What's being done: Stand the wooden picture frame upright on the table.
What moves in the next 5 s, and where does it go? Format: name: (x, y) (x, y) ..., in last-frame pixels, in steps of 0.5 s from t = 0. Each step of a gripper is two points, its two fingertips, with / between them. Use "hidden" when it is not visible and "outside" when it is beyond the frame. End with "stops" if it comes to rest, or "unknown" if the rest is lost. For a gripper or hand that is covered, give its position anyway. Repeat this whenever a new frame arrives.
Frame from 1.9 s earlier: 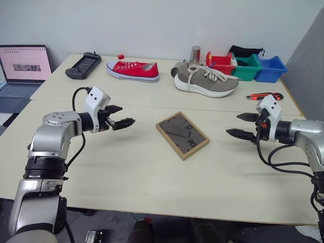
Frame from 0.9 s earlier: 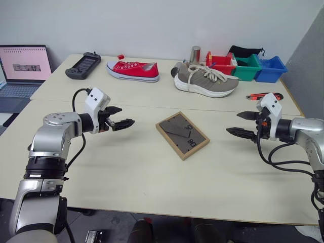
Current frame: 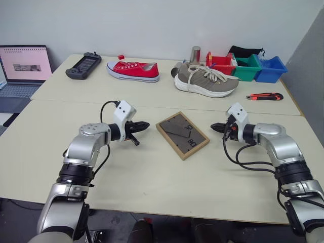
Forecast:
wooden picture frame: (182, 136) (181, 137) (181, 138) (181, 138) (178, 138) (174, 139) (173, 139) (172, 139) (171, 139) (169, 139) (167, 138)
left gripper: (149, 125)/(149, 124) (158, 128)/(158, 127) (162, 127)/(161, 126) (158, 128)/(158, 127) (161, 126)/(161, 125) (157, 125)/(157, 124) (151, 134)/(150, 134) (154, 138)/(148, 142) (159, 138)/(152, 142) (162, 139)/(156, 143) (165, 141)/(160, 144)
right gripper: (211, 127)/(211, 126) (202, 137)/(203, 135) (196, 146)/(196, 144) (201, 143)/(202, 141) (197, 150)/(197, 149) (197, 151)/(197, 150) (199, 142)/(199, 141) (199, 140)/(199, 139) (192, 140)/(192, 139) (186, 140)/(186, 139) (184, 140)/(184, 139)

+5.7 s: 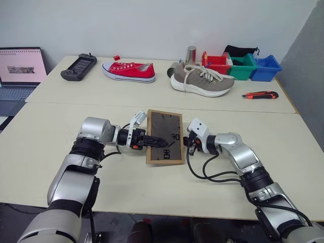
wooden picture frame: (165, 137) (163, 139) (161, 144) (159, 147) (159, 146) (158, 145) (158, 144) (158, 140) (159, 138) (162, 133) (165, 124)
left gripper: (168, 144)/(165, 145) (167, 146)/(165, 147) (166, 149)/(164, 150) (165, 151)/(163, 153) (165, 147)/(163, 149) (164, 145)/(162, 147) (163, 145)/(161, 147) (163, 145)/(161, 147) (162, 145)/(160, 147) (162, 145)/(160, 146) (162, 139)/(160, 140)
right gripper: (181, 141)/(181, 140) (182, 141)/(182, 140) (182, 140)/(182, 139) (184, 140)/(185, 139) (182, 163)/(183, 161) (168, 175)/(169, 173) (155, 171)/(156, 170) (156, 167)/(157, 165) (176, 166)/(177, 165) (190, 151)/(191, 149) (189, 119)/(191, 113)

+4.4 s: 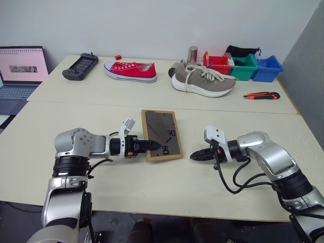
wooden picture frame: (161, 135) (164, 125) (167, 123) (168, 123) (169, 124) (169, 127) (175, 133) (176, 133) (178, 134) (179, 134) (181, 109)
left gripper: (161, 146)/(160, 147) (162, 140)/(160, 141) (164, 138)/(162, 140) (164, 139)/(162, 140) (165, 140)/(163, 141) (165, 141)/(163, 143) (170, 145)/(168, 148) (171, 146)/(169, 148) (173, 146)/(169, 149) (170, 143)/(163, 149) (142, 126)/(132, 116)
right gripper: (190, 157)/(190, 156) (189, 126)/(191, 120) (174, 121)/(177, 107) (163, 126)/(171, 110) (177, 134)/(177, 118) (212, 132)/(215, 108) (186, 132)/(186, 110) (182, 126)/(181, 116) (180, 122)/(178, 119) (181, 122)/(179, 119) (181, 116)/(183, 113)

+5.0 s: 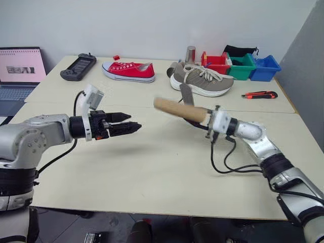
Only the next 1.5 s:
wooden picture frame: (181, 109) (160, 106) (162, 114) (163, 118)
left gripper: (142, 126)/(132, 116) (140, 125)/(126, 111) stops
right gripper: (181, 116)/(183, 113) (158, 120)/(160, 118) (160, 130)/(166, 124) (163, 138)/(171, 128)

